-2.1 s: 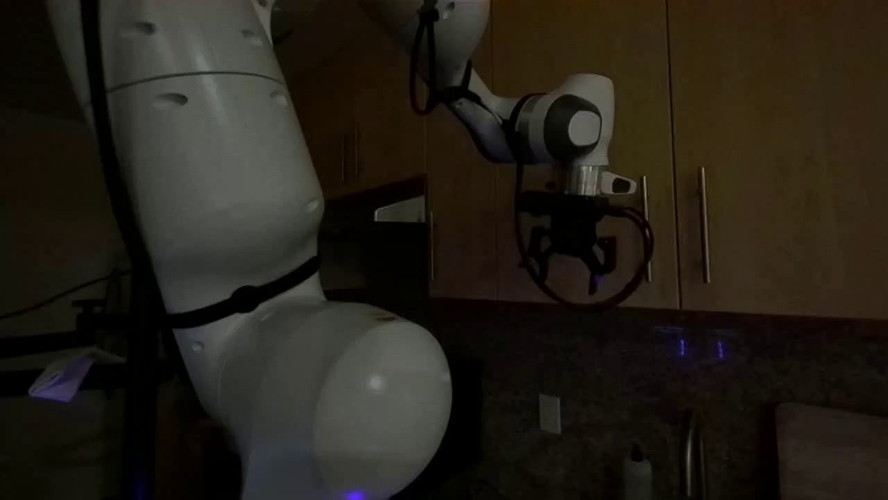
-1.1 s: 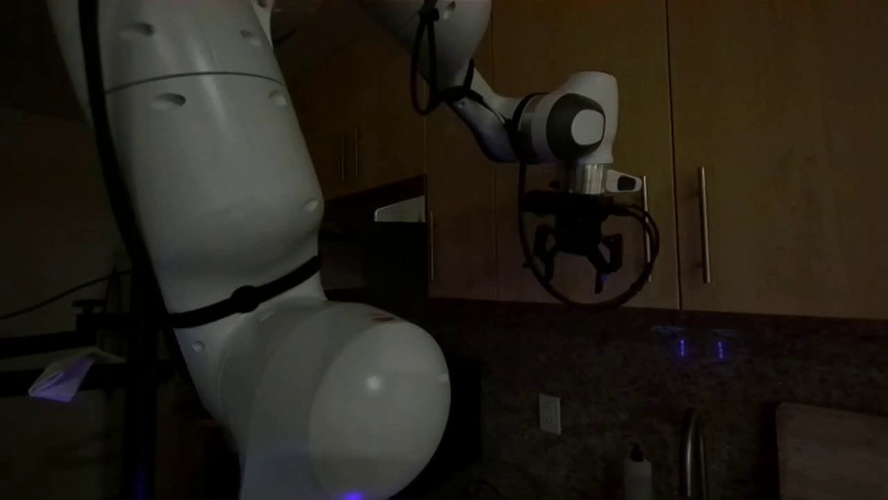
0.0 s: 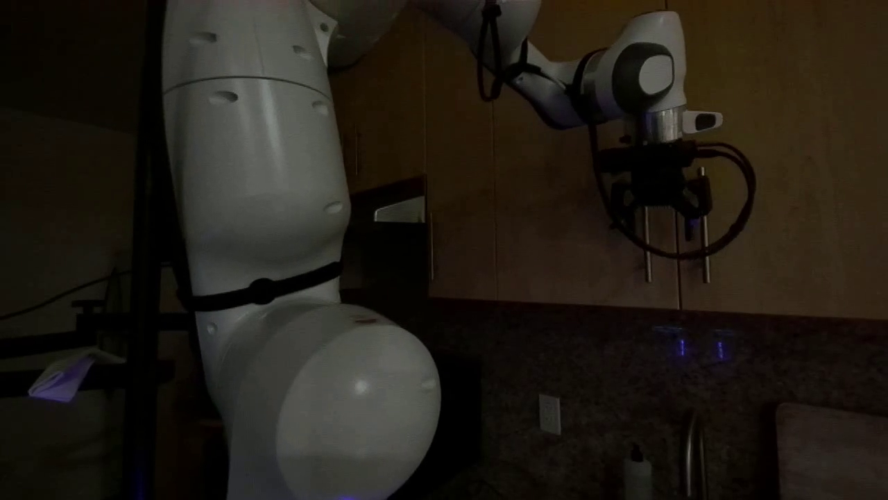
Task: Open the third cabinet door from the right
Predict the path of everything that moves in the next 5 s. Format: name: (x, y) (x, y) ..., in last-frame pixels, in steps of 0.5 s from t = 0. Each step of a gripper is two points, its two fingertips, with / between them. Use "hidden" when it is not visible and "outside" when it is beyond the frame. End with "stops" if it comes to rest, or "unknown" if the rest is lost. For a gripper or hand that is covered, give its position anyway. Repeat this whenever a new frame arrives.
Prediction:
gripper: (687, 239)/(634, 236) (760, 233)/(687, 235) (662, 223)/(605, 208) (625, 217)/(579, 192) (625, 216)/(579, 192) (625, 216)/(579, 192) (629, 214)/(583, 189) (700, 182)/(648, 156) (691, 188)/(639, 166) (711, 199)/(657, 178) (706, 227)/(654, 207)

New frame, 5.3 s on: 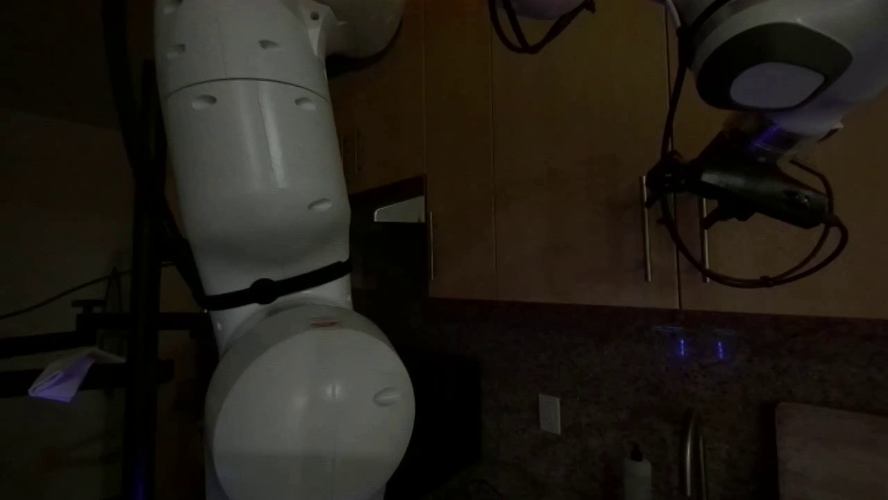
gripper: (701, 227)/(649, 207) (710, 238)/(657, 221) (715, 239)/(662, 226) (709, 227)/(659, 217) (700, 230)/(652, 218) (701, 233)/(655, 219) (703, 235)/(658, 218) (702, 235)/(661, 215) (702, 234)/(662, 215) (703, 233)/(664, 213) (706, 231)/(669, 209)

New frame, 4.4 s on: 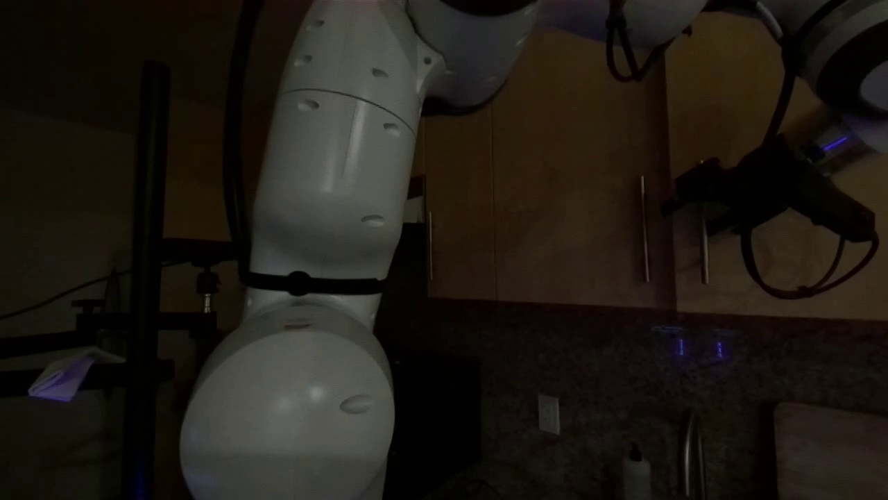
wooden cabinet door with metal bar handle: (780, 157) (780, 158) (781, 159) (782, 160) (788, 162) (793, 164) (805, 167) (820, 169) stops
gripper: (702, 233)/(663, 213) (705, 232)/(667, 210) (712, 229)/(677, 204) (718, 226)/(688, 197) (731, 222)/(709, 187) (756, 217)/(741, 177) (788, 211)/(774, 171) (827, 204)/(813, 163) (877, 167)/(848, 121) outside/(842, 57) (869, 71)/(801, 34)

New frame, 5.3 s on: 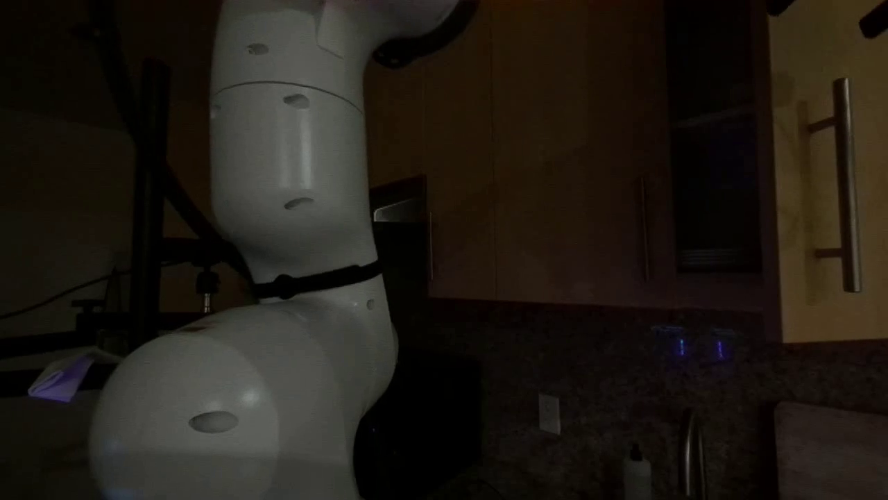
gripper: (857, 37)/(772, 13) outside (777, 21)/(662, 38) (743, 152)/(636, 156) (694, 203)/(606, 207) (656, 216)/(581, 219) (632, 215)/(571, 223) (663, 191)/(613, 201) (678, 186)/(649, 196) (668, 172)/(663, 183) (664, 173)/(673, 182)

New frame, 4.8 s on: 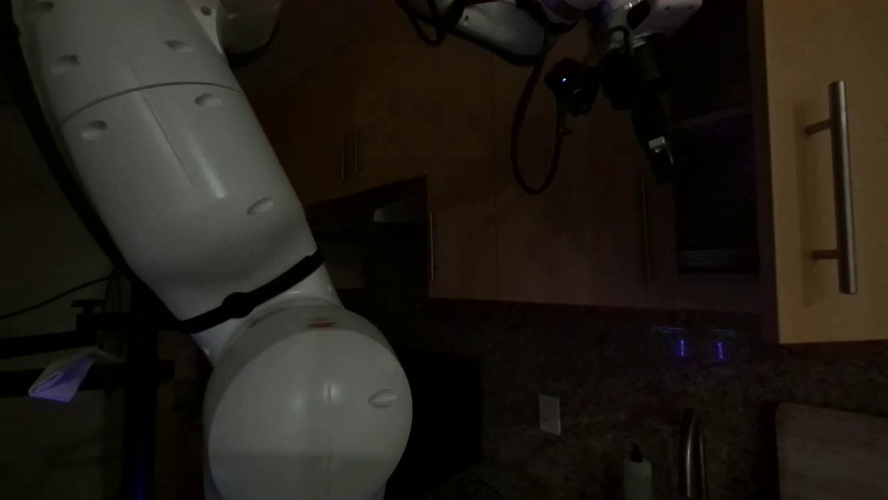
wooden cabinet door with metal bar handle: (823, 171) (823, 171) (830, 172) (857, 176) hidden hidden hidden hidden hidden hidden hidden
gripper: (665, 172)/(668, 182) (685, 172)/(701, 180) (776, 139)/(787, 147) (837, 100)/(855, 112) outside outside outside outside outside outside/(868, 230) (784, 293)/(736, 270)

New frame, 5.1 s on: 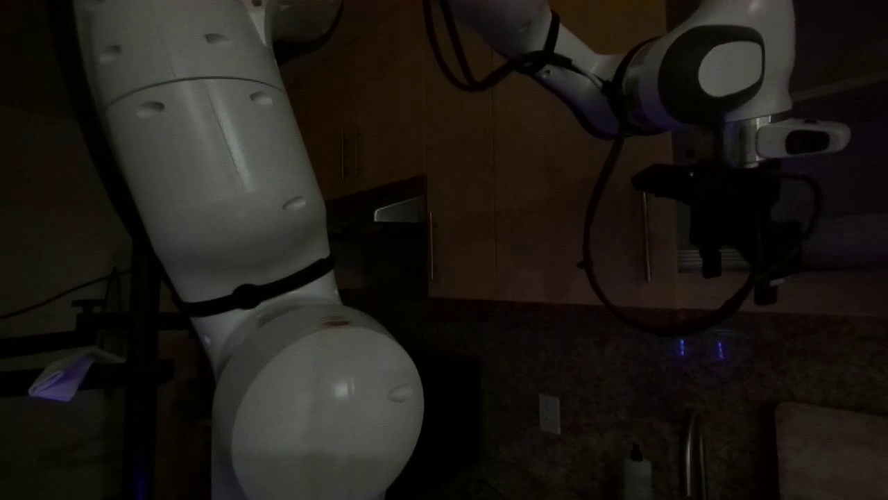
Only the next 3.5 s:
gripper: (764, 303)/(715, 279) (702, 334)/(648, 306) (672, 332)/(599, 316) (712, 322)/(615, 324) (710, 306)/(614, 314) (694, 294)/(604, 304) stops

